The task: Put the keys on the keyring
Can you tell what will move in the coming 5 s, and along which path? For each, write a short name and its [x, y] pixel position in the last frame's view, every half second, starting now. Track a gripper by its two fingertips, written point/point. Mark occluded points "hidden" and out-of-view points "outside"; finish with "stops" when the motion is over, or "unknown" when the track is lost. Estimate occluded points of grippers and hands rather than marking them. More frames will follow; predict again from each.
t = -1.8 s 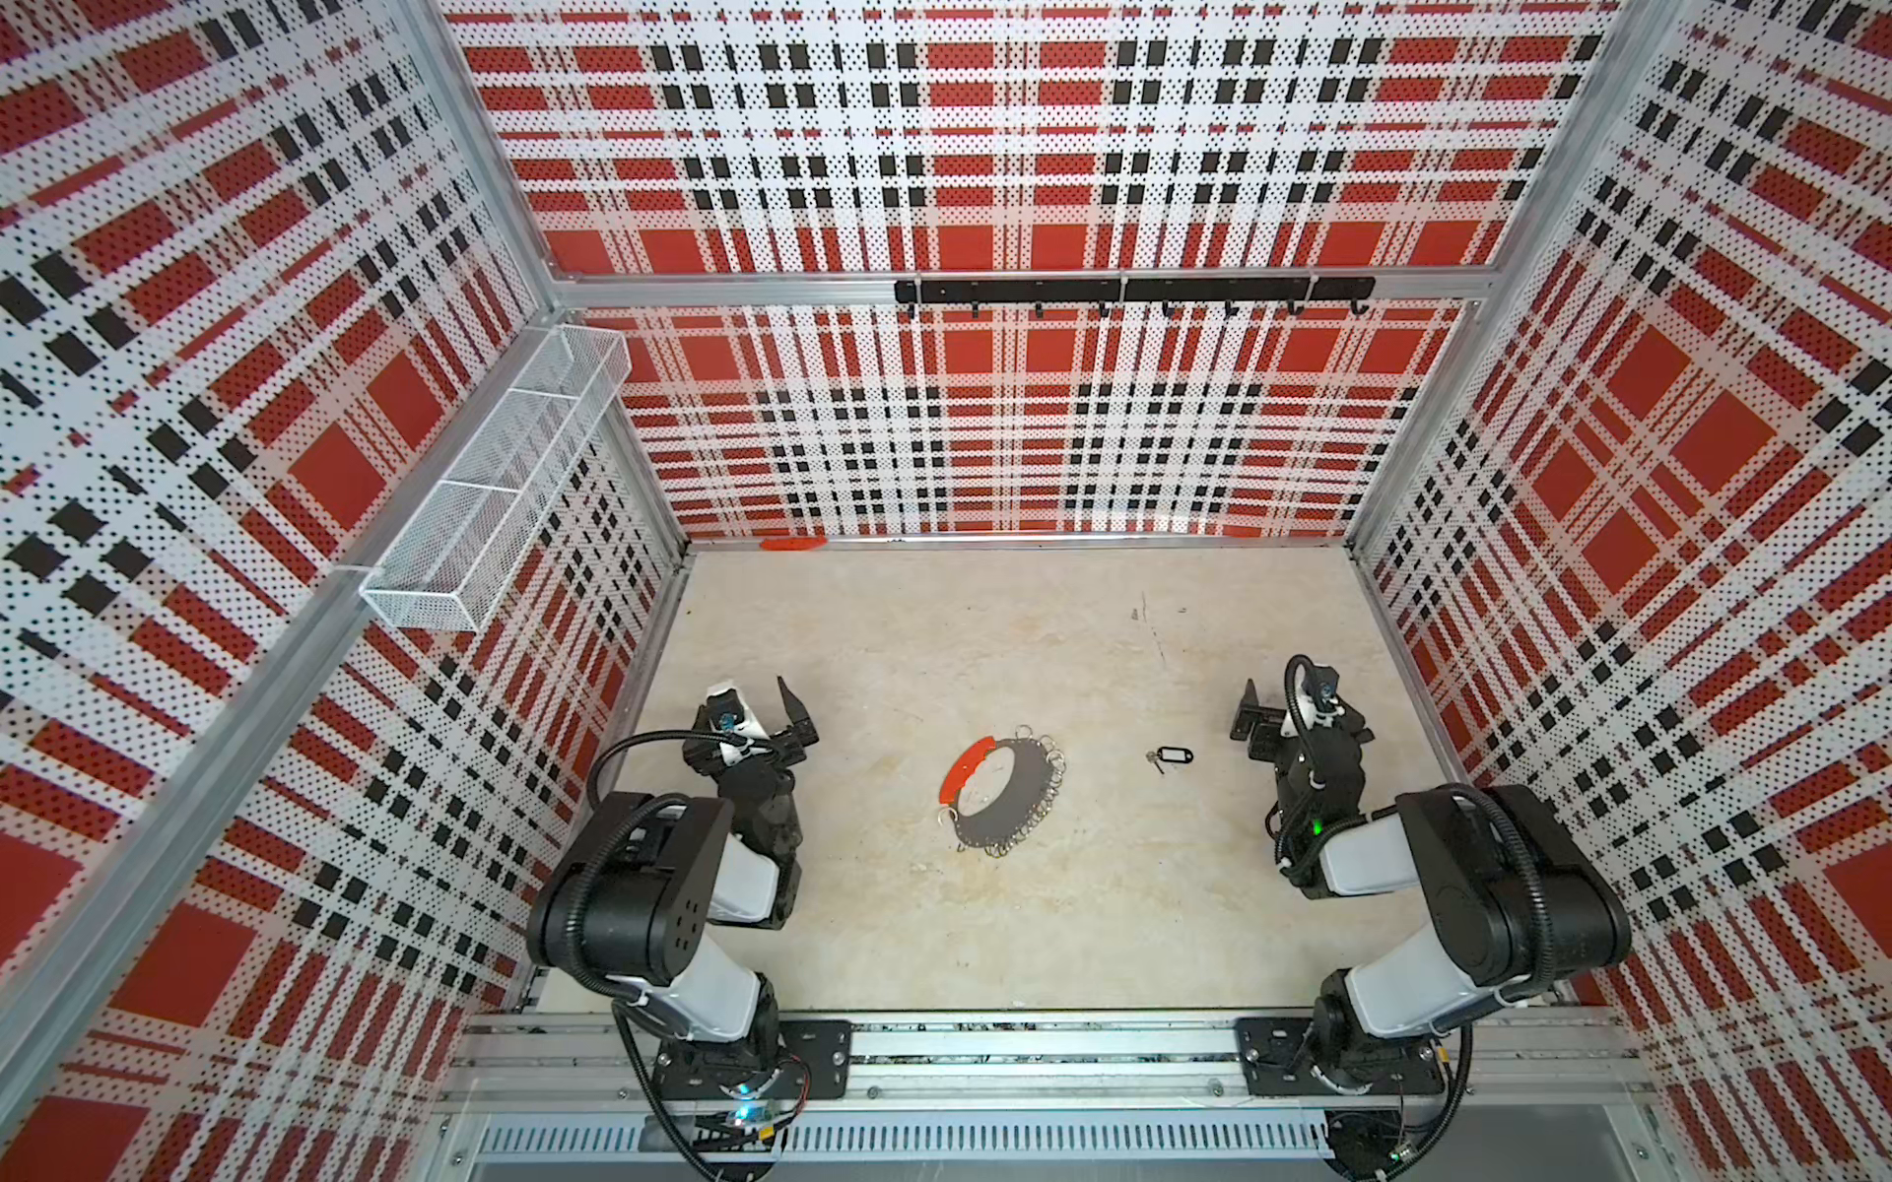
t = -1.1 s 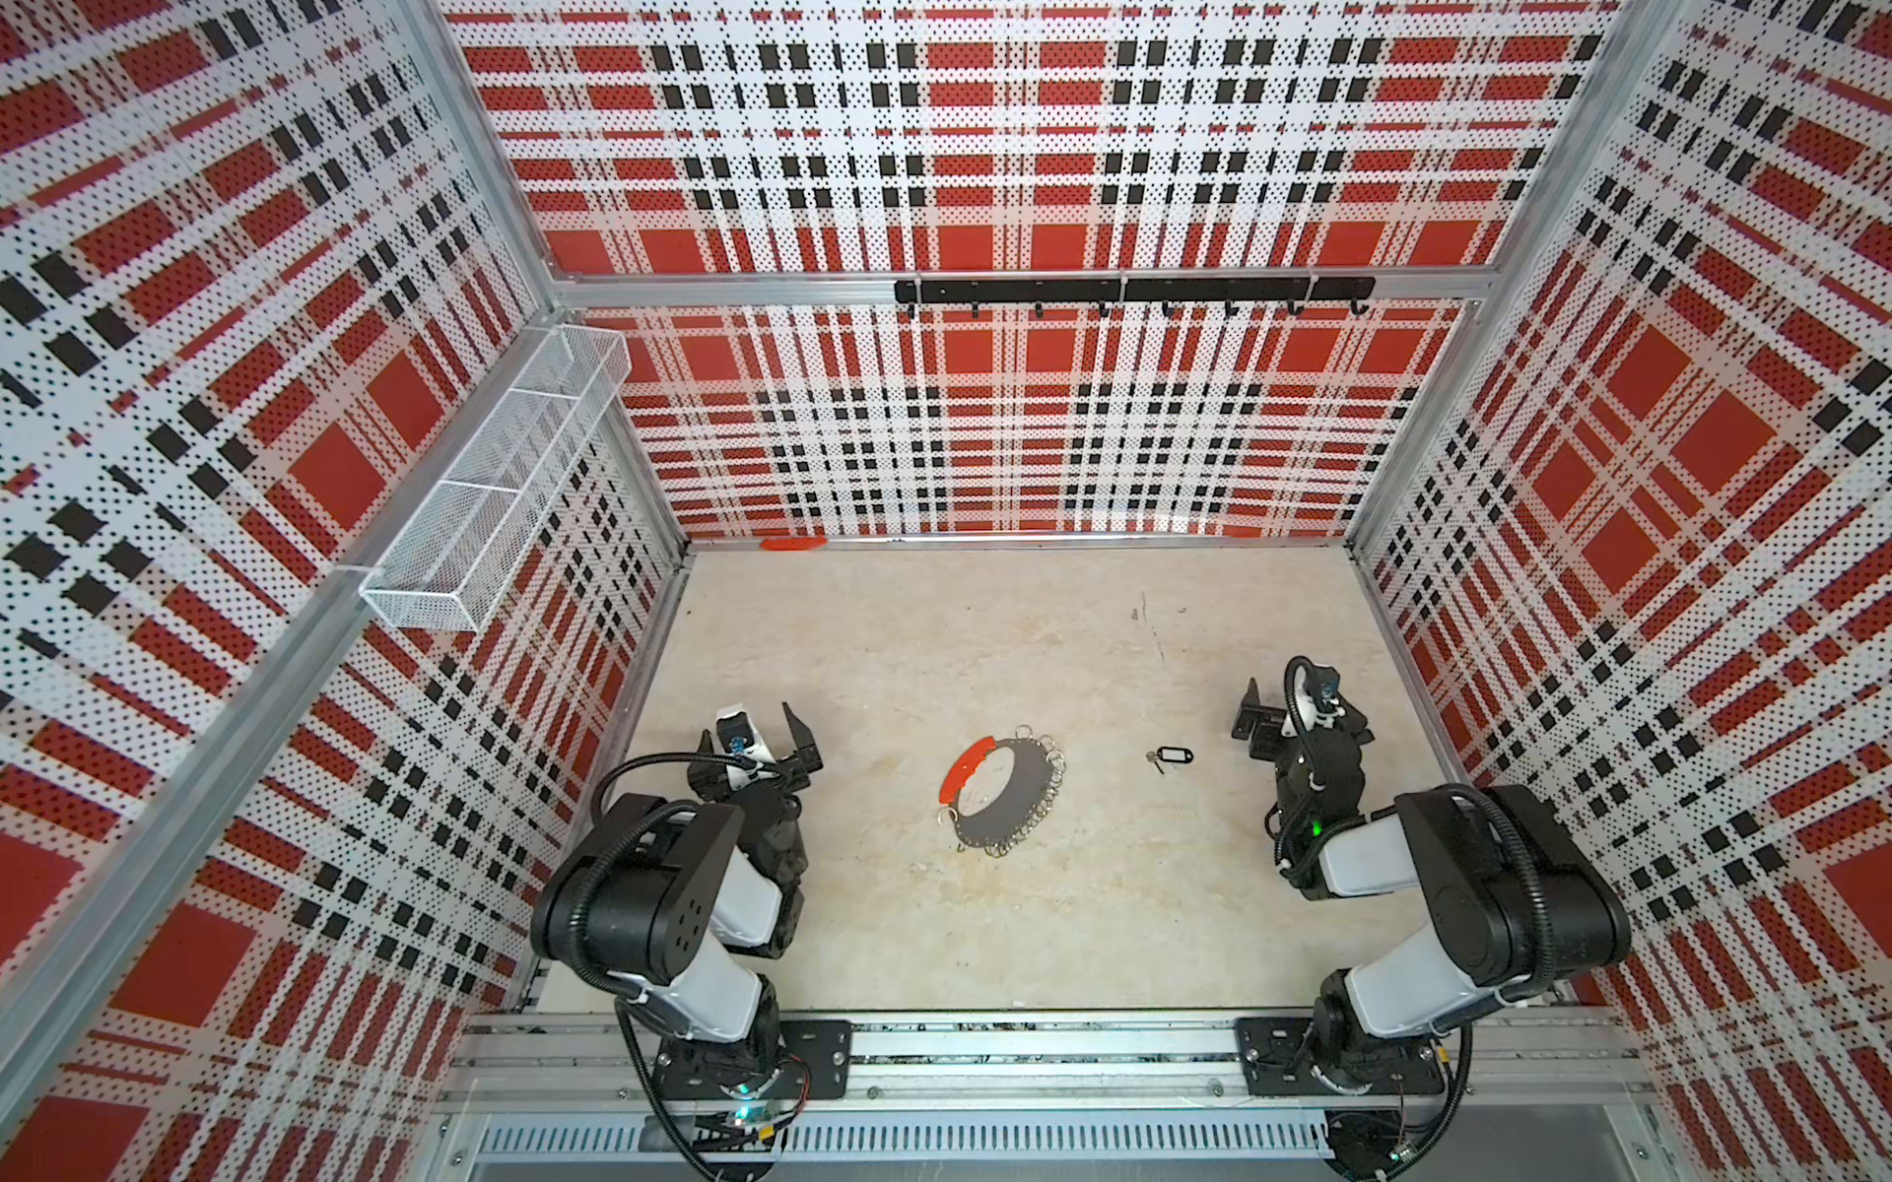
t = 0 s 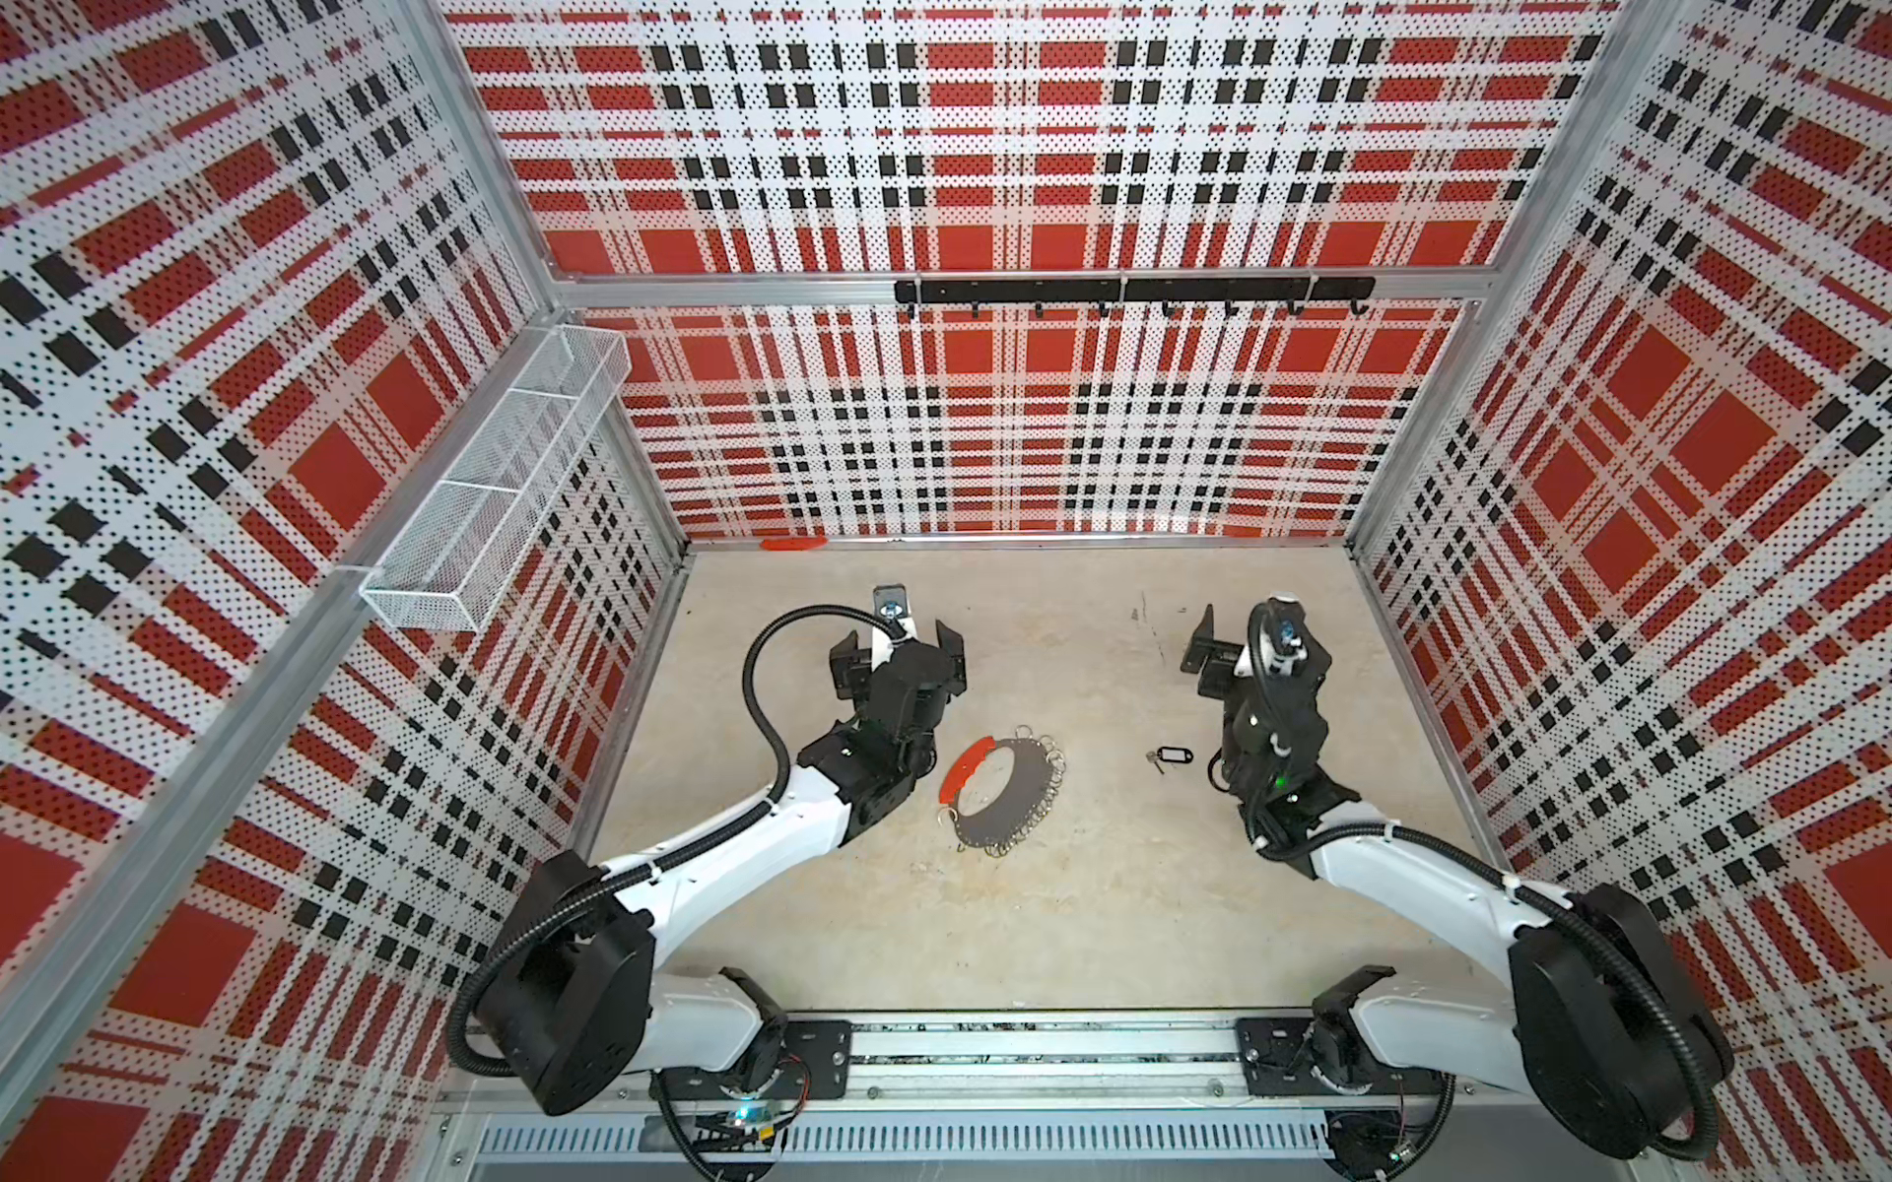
robot's left gripper: [856, 636]/[935, 627] [845, 651]/[912, 627] [847, 673]/[913, 644] [922, 712]/[988, 688] [1005, 709]/[1052, 694] [1019, 715]/[1059, 701] [1008, 720]/[1045, 706] [1000, 727]/[1033, 709] [1010, 731]/[1042, 716] [1007, 737]/[1032, 726] [1006, 739]/[1030, 728]
robot's right gripper: [1211, 610]/[1295, 625] [1198, 690]/[1255, 716] [1170, 697]/[1238, 714] [1201, 700]/[1262, 726] [1198, 699]/[1253, 721] stops

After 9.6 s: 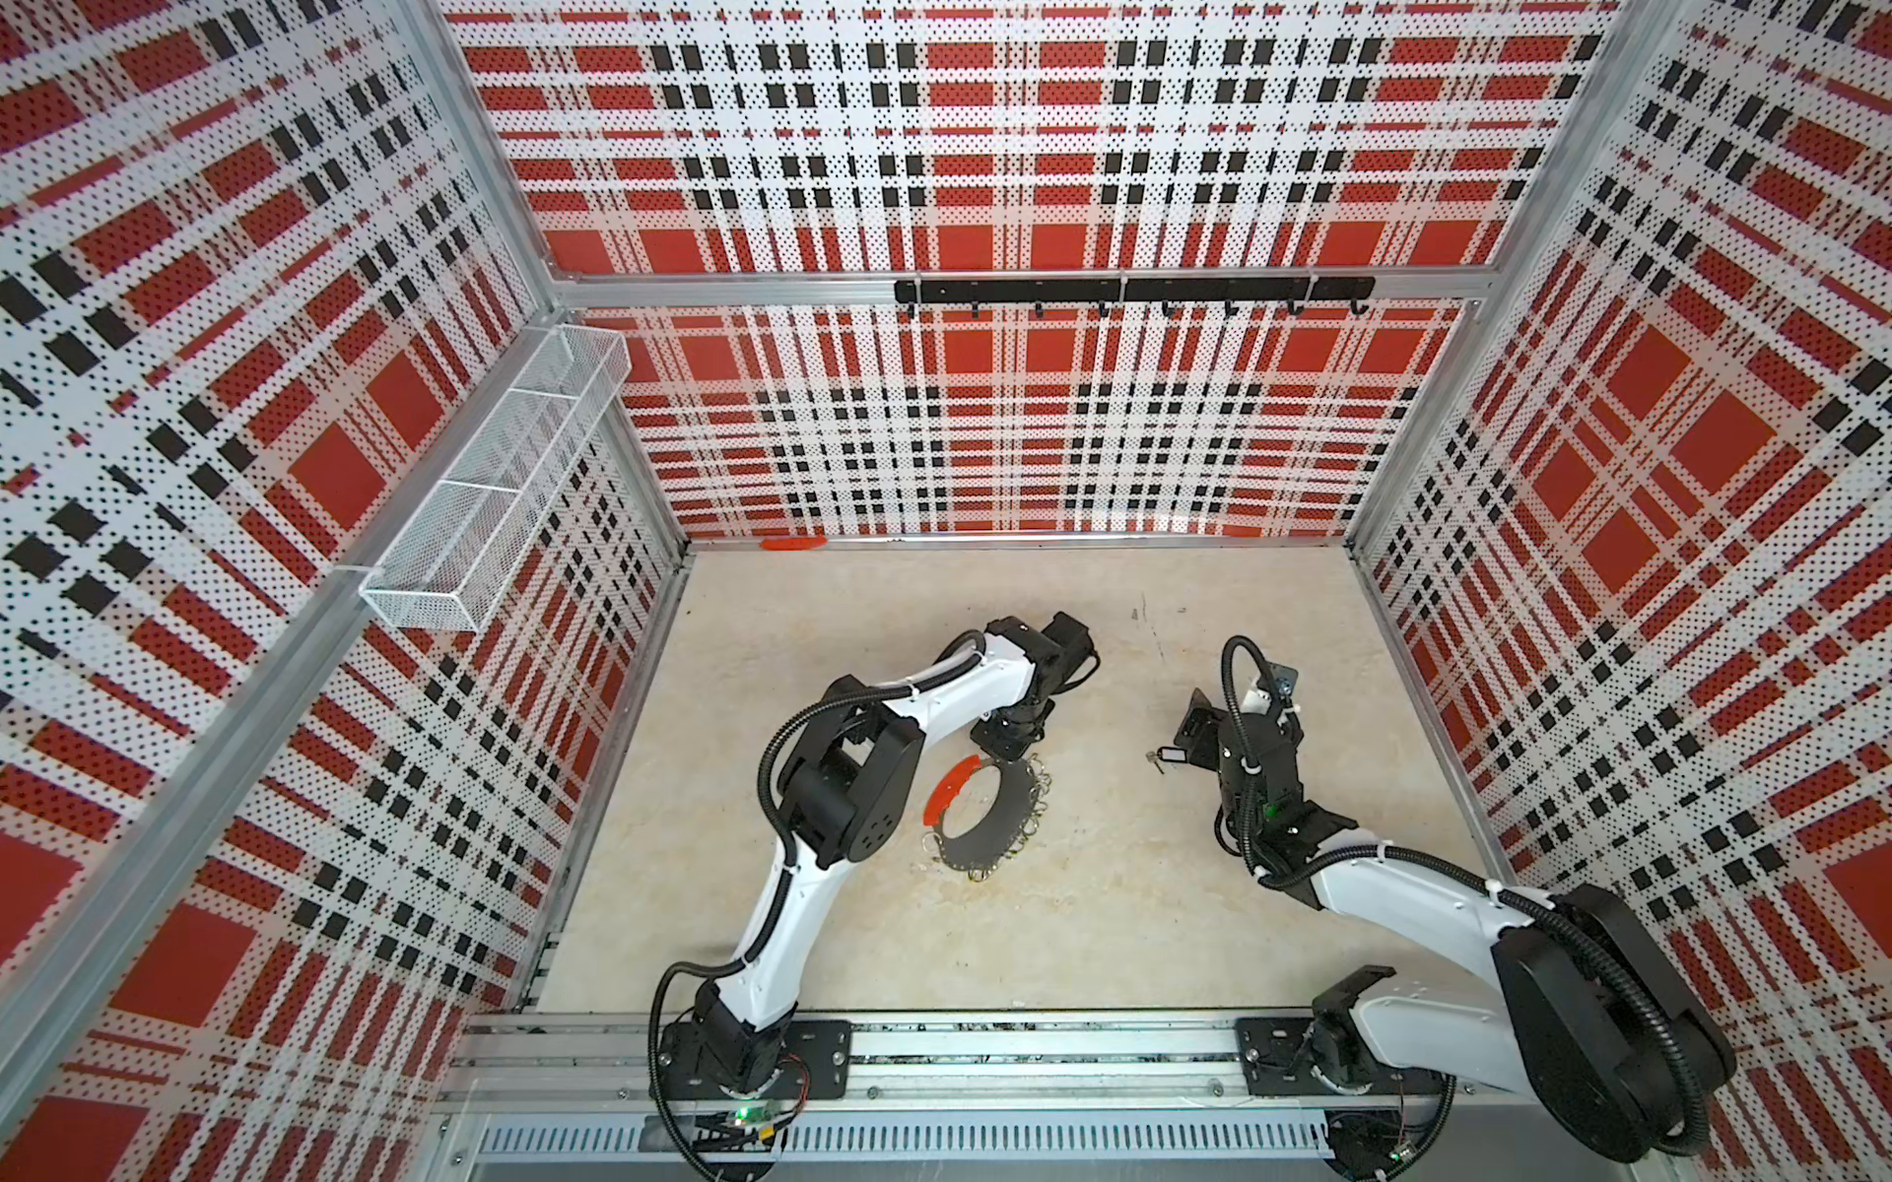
large metal keyring with red handle: [984, 813] [979, 819] [979, 819] [979, 819] [979, 819] [983, 814] [993, 807] [1012, 795] [1027, 789] stops
robot's left gripper: [1001, 751]/[1007, 744] [1001, 750]/[1002, 749] [1011, 717]/[1012, 717] [987, 711]/[1023, 700] [937, 820]/[975, 813] [930, 858]/[967, 845] [925, 823]/[959, 806] [948, 788]/[981, 773] [957, 752]/[991, 741] [1062, 700]/[1114, 703] [1070, 744]/[1104, 753]
robot's right gripper: [1197, 694]/[1260, 713] [1196, 694]/[1260, 713] [1197, 694]/[1261, 713] [1198, 693]/[1262, 713] [1122, 681]/[1180, 685] [1041, 725]/[1086, 730] [1025, 741]/[1064, 752] [1058, 764]/[1097, 776] [1138, 729]/[1189, 743] [1216, 741]/[1273, 762] [1228, 728]/[1284, 751]

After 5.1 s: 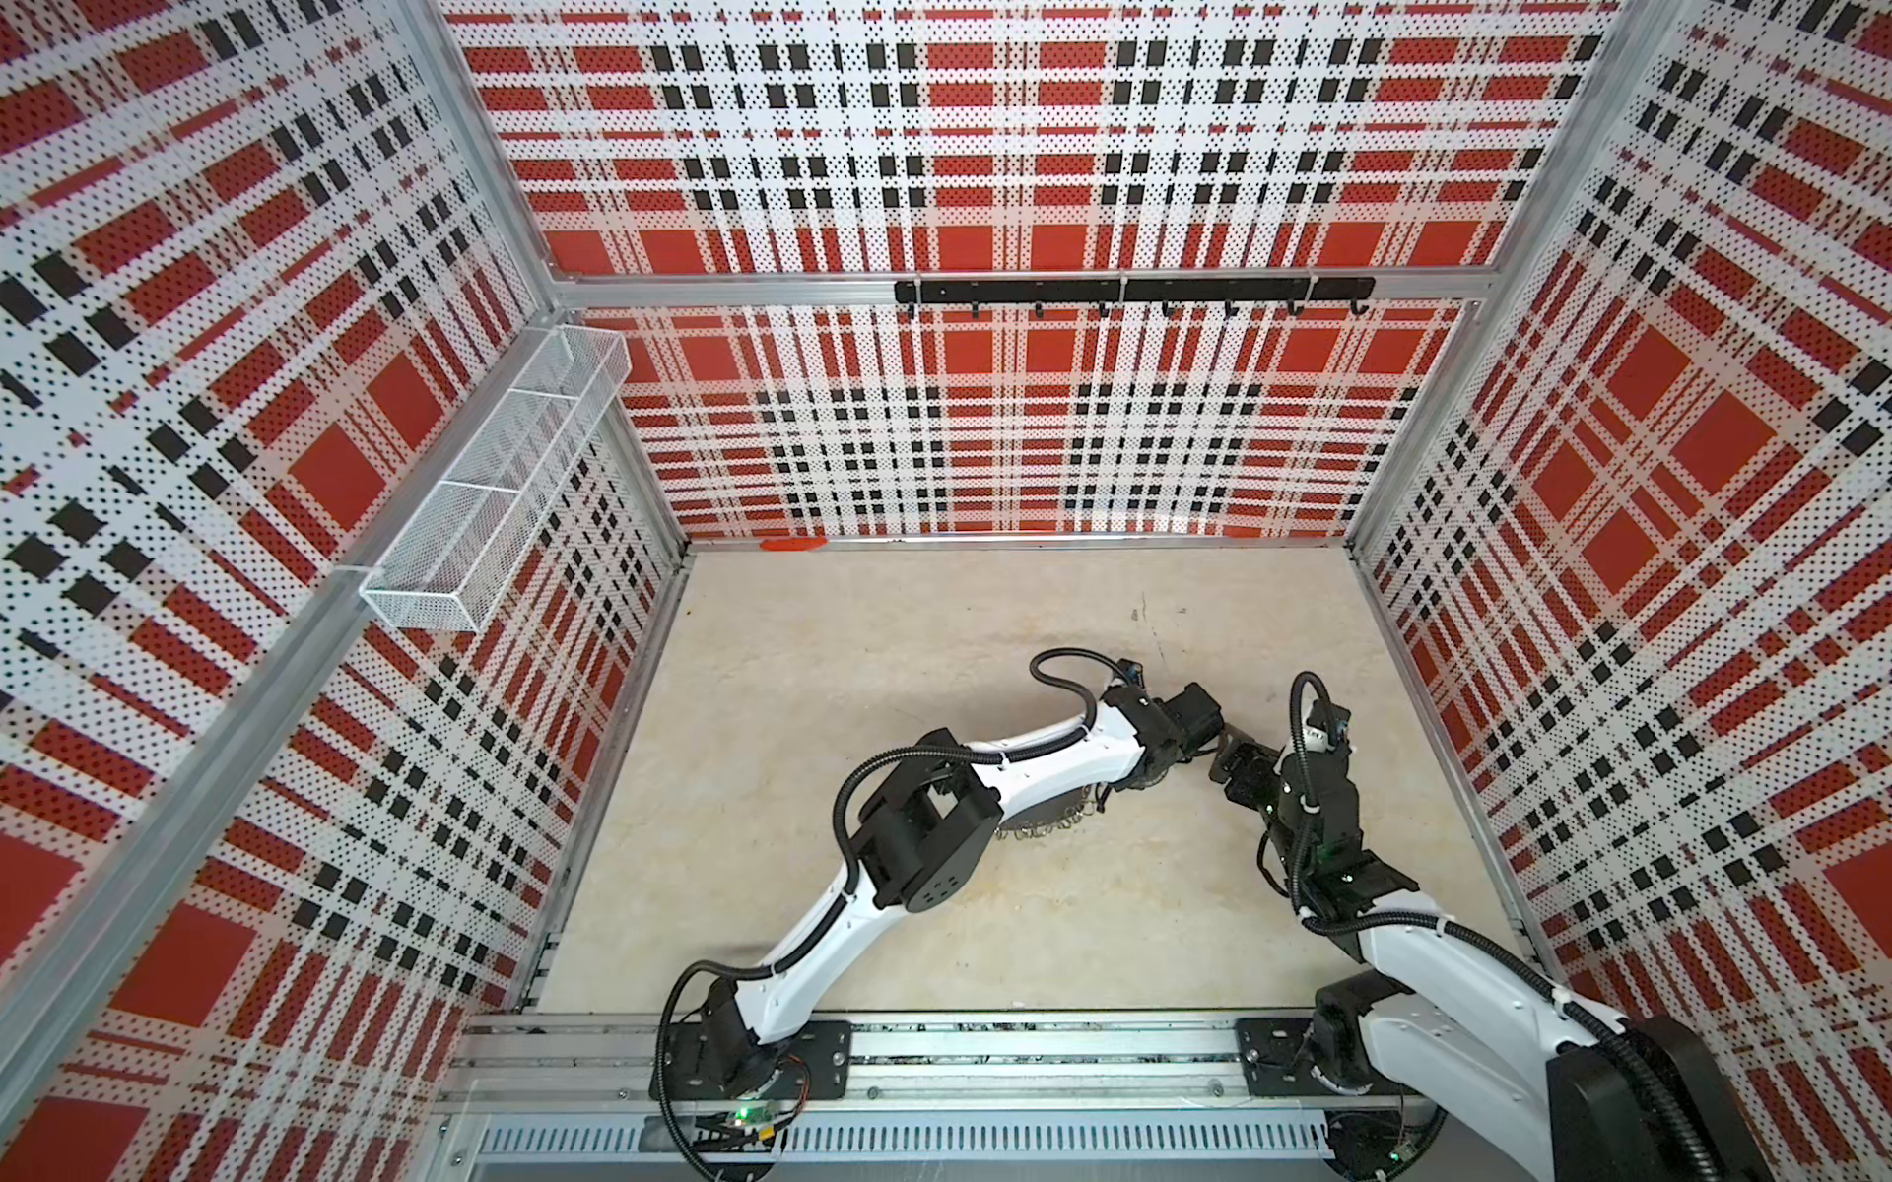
large metal keyring with red handle: [1029, 789] [1029, 789] [1029, 789] [1027, 789] [1026, 789] [1020, 785] hidden hidden [1073, 647] [1053, 638] [1005, 606]
robot's left gripper: [1070, 745]/[1103, 754] [1071, 751]/[1099, 759] [1073, 757]/[1094, 763] [1073, 758]/[1088, 763] [1074, 764]/[1081, 766] [1075, 763]/[1077, 764] [1079, 717]/[1081, 718] [1076, 620]/[1076, 621] [1069, 608]/[1070, 609] [1043, 591]/[1043, 592] [1014, 557]/[1014, 557]
robot's right gripper: [1228, 728]/[1284, 751] [1227, 728]/[1281, 751] [1228, 726]/[1282, 750] [1229, 726]/[1284, 750] [1229, 727]/[1284, 751] [1229, 726]/[1284, 750] [1231, 706]/[1285, 728] [1245, 631]/[1295, 646] [1182, 601]/[1225, 604] [1132, 524]/[1152, 521] [1114, 448]/[1134, 450]

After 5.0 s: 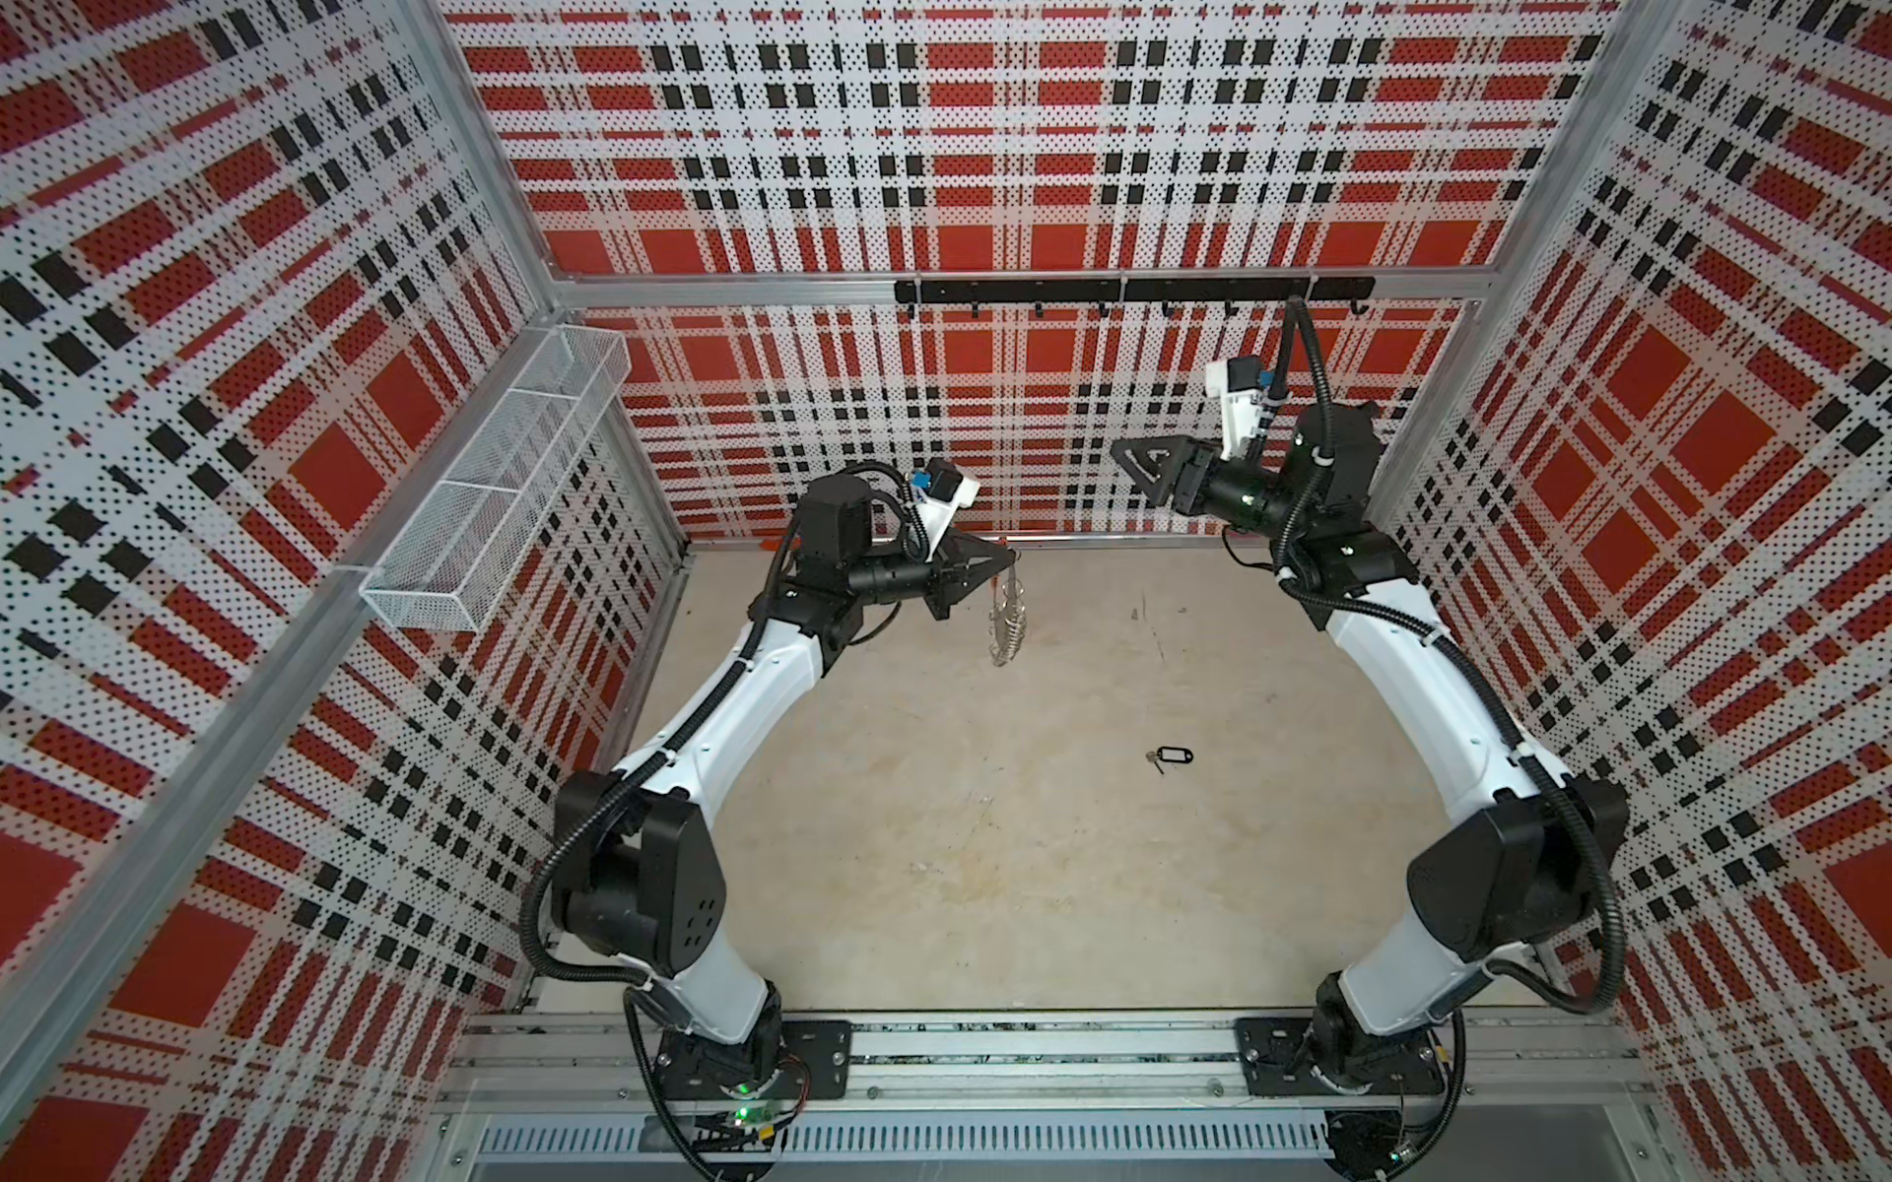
large metal keyring with red handle: [1005, 606] [1026, 579] [1038, 567] [1045, 557] [1045, 556] [1044, 556] [1048, 544] [1053, 529] [1045, 533] [1038, 537] [1031, 540]
robot's left gripper: [1014, 557]/[1014, 557] [1029, 520]/[1029, 520] [1040, 507]/[1040, 507] [1048, 489]/[1048, 490] [1054, 492]/[1054, 492] [1046, 483]/[1050, 487] [984, 466]/[995, 470] [1021, 482]/[1031, 489] [1020, 474]/[1028, 482] stops
robot's right gripper: [1114, 448]/[1134, 450] [1089, 482]/[1099, 484] [1076, 477]/[1078, 475] [1063, 492]/[1062, 489] [1058, 494]/[1058, 494] [1053, 490]/[1053, 490] [1069, 480]/[1069, 480] [1076, 461]/[1076, 461] [1058, 460]/[1058, 460] [1047, 466]/[1046, 465] [1042, 467]/[1042, 467]

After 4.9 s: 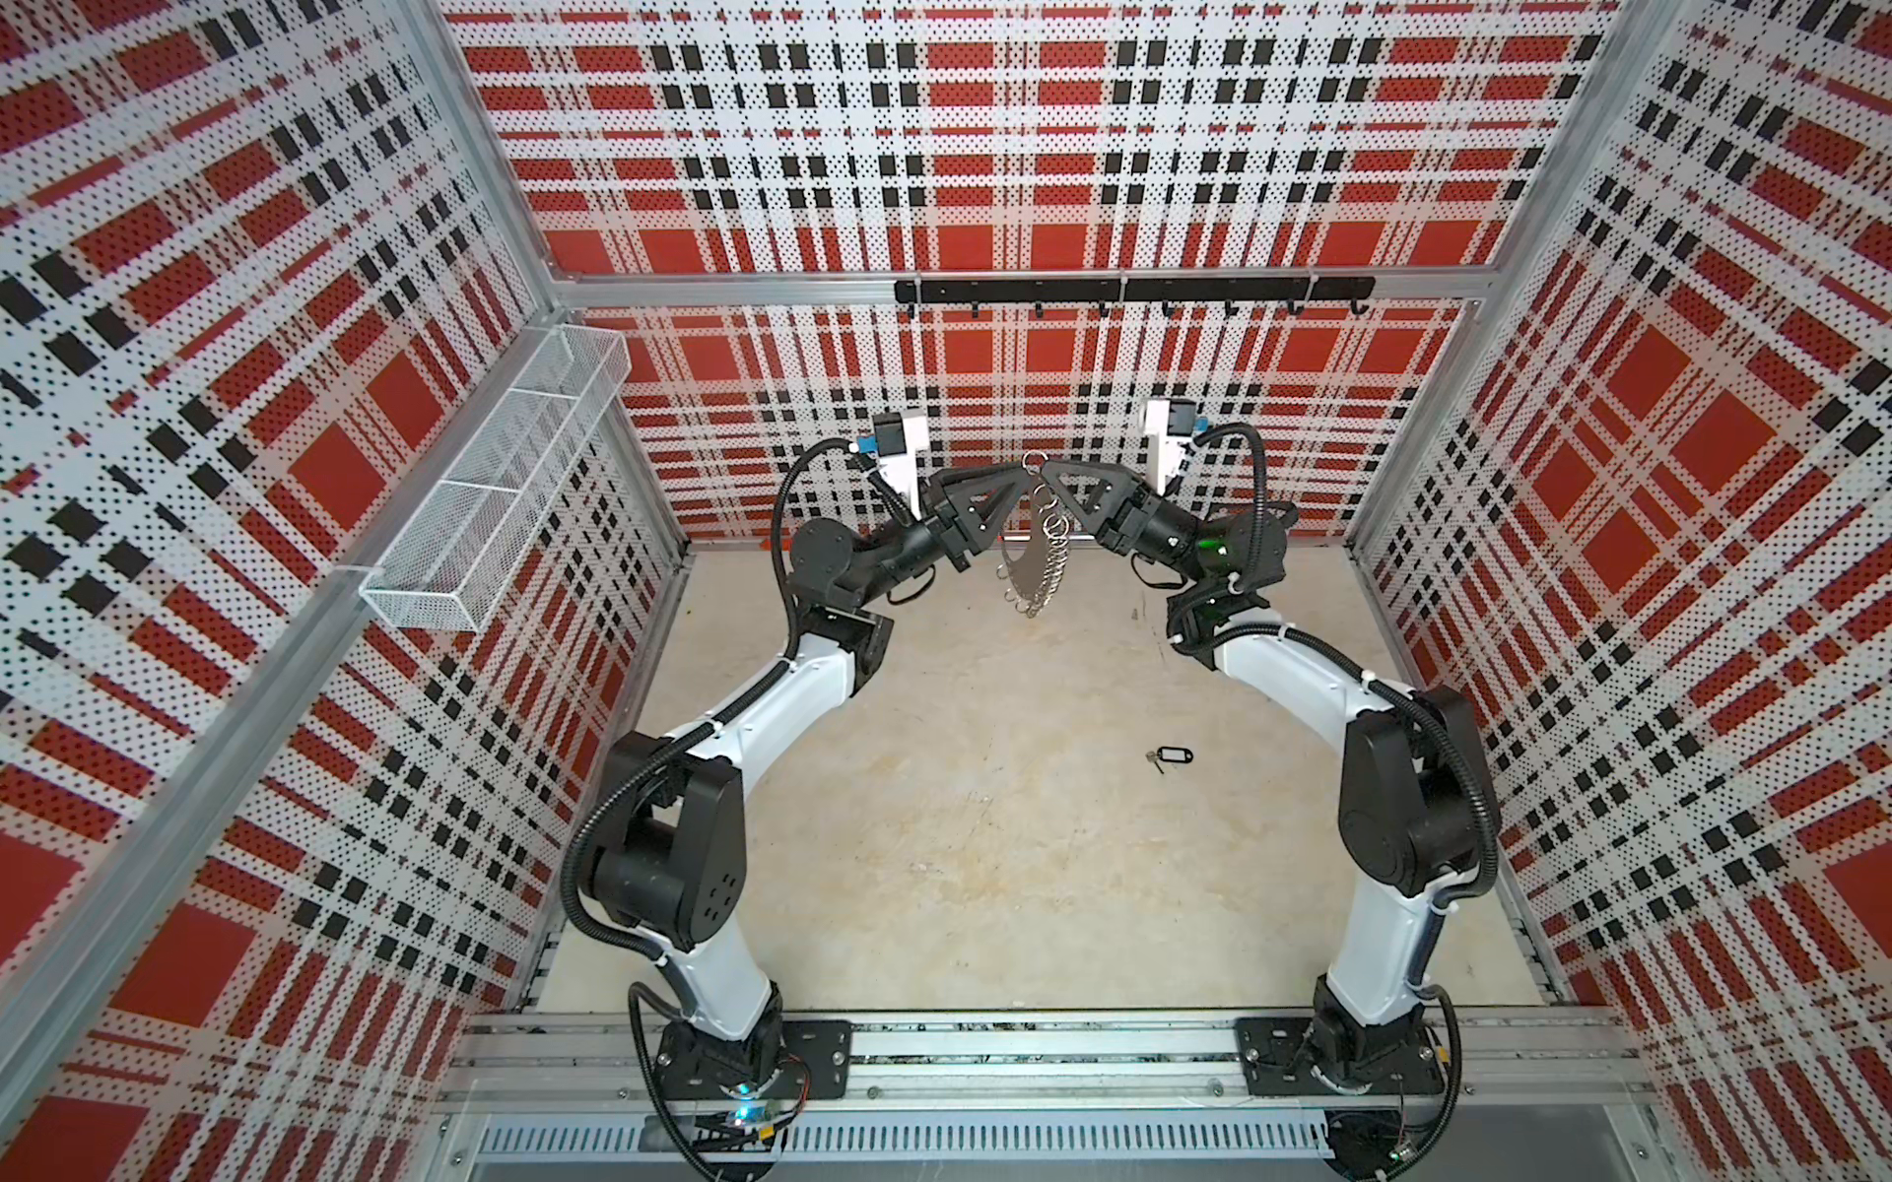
large metal keyring with red handle: [1032, 541] [1028, 538] [1024, 536] [1029, 544] [1026, 547] [1032, 547] [1023, 578] stops
robot's left gripper: [1018, 465]/[1024, 474] [1007, 460]/[1014, 469] [1018, 461]/[1024, 469] [1024, 469]/[1024, 470] [1024, 472]/[1025, 473] [1028, 471]/[1029, 471] [1014, 505]/[1015, 505] [1017, 525]/[1018, 525] stops
robot's right gripper: [1044, 466]/[1044, 466] [1041, 469]/[1041, 469] [1037, 469]/[1037, 468] [1042, 475]/[1040, 471] [1089, 471]/[1090, 466] [1062, 477]/[1067, 469] [1048, 508]/[1054, 498] [1030, 524]/[1034, 514] [1028, 537]/[1033, 529] stops

